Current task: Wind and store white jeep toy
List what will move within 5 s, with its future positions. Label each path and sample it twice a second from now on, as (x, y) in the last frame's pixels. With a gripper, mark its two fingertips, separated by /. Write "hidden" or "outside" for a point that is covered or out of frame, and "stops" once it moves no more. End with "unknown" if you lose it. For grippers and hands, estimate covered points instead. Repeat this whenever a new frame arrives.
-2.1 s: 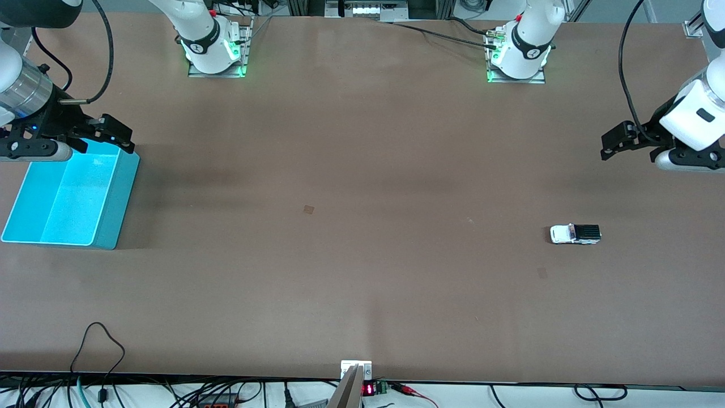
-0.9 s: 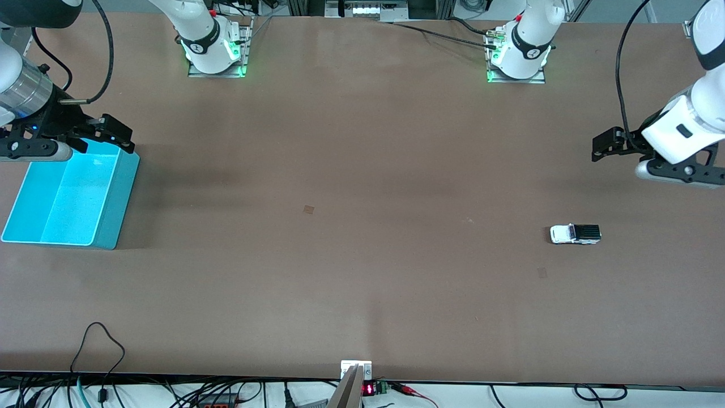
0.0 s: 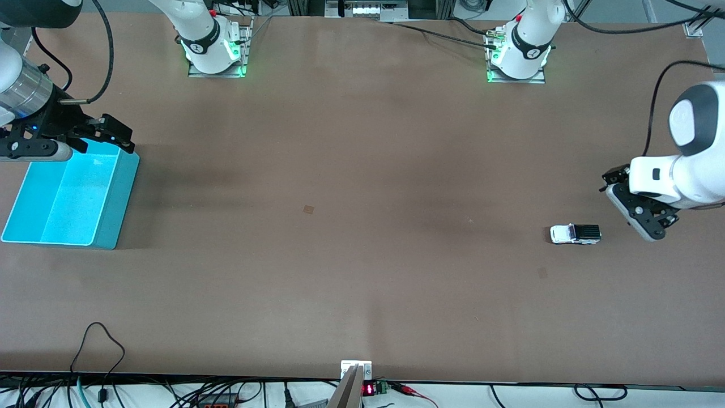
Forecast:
white toy jeep: (575, 233) (575, 233) (575, 233) (575, 233) (575, 233) (577, 233) (585, 232) (605, 232) (623, 231) (633, 230) (636, 230)
robot's left gripper: (604, 189)/(630, 219) (595, 214)/(607, 246) (585, 217)/(591, 247) (583, 218)/(588, 247) (579, 226)/(582, 241) (579, 226)/(581, 241) (589, 225)/(591, 241) (610, 225)/(613, 240) (629, 224)/(632, 239) (637, 224)/(640, 239) (640, 224)/(643, 239)

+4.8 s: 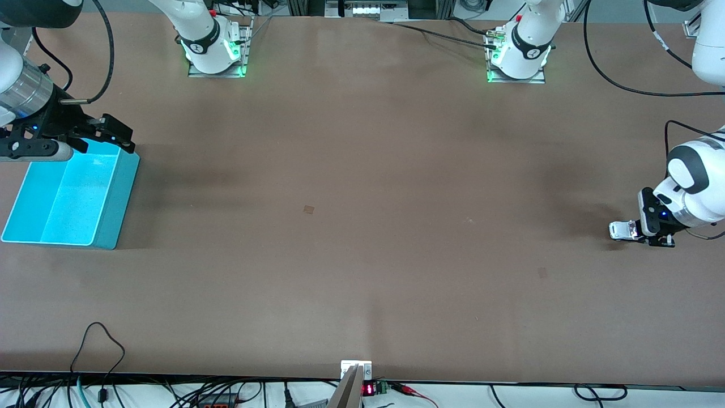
white toy jeep: (636, 230) (637, 230) (637, 230) (630, 230) (607, 229) (558, 225) (497, 221) (428, 217) (369, 212) (312, 208) (278, 206)
robot's left gripper: (639, 224)/(642, 239) (641, 224)/(644, 239) (642, 224)/(645, 239) (636, 217)/(639, 244) (648, 208)/(651, 238) (655, 183)/(665, 217) (638, 168)/(661, 200) (611, 166)/(651, 180) (605, 168)/(650, 168) (602, 156)/(647, 155) (597, 152)/(642, 150)
robot's right gripper: (88, 149)/(130, 149) (88, 149)/(130, 149) (88, 149)/(130, 149) (88, 149)/(130, 149) (88, 149)/(130, 149) (88, 149)/(130, 149) (88, 149)/(130, 149) (88, 149)/(131, 149) (88, 149)/(130, 149) (88, 149)/(131, 149) (111, 159)/(151, 150)

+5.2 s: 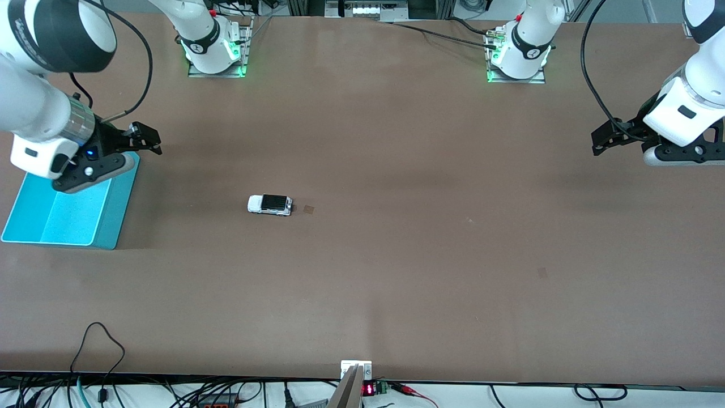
white toy jeep: (270, 205) (270, 205) (270, 205) (270, 205) (270, 205) (270, 205) (270, 205) (254, 209) (184, 211) (132, 195) (82, 178)
robot's right gripper: (120, 167)/(157, 151) (170, 187)/(195, 159) (216, 204)/(234, 175) (247, 218)/(261, 191) (267, 220)/(280, 193) (268, 218)/(281, 191) (272, 213)/(279, 196) (255, 216)/(264, 201) (177, 219)/(193, 205) (96, 205)/(116, 198) (60, 181)/(79, 178)

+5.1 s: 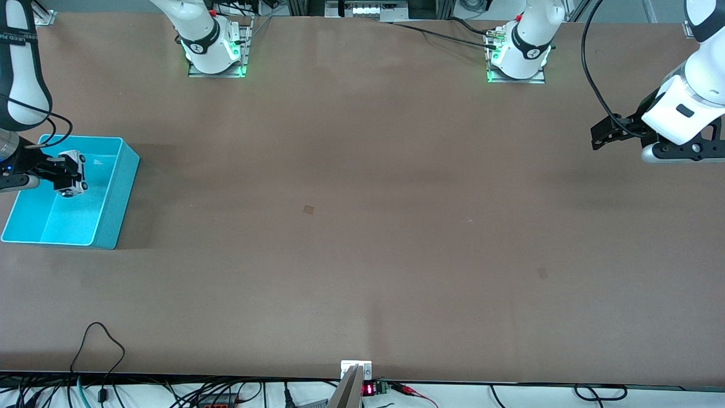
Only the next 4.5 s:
white toy jeep: (70, 173) (81, 175) (92, 179) stops
robot's left gripper: (596, 145)/(640, 144) (595, 145)/(640, 144) (595, 145)/(640, 144) (595, 144)/(640, 143) (595, 144)/(640, 143) (595, 144)/(640, 143) (595, 144)/(639, 143) (594, 142)/(638, 141) (581, 140)/(625, 141) (584, 141)/(629, 141)
robot's right gripper: (60, 180)/(79, 178) (71, 179)/(89, 178) (84, 184)/(100, 183) (80, 184)/(103, 183) (56, 193)/(89, 188) (62, 204)/(97, 194) (71, 200)/(108, 192) (92, 169)/(132, 162) (72, 149)/(117, 145) (76, 137)/(122, 135)

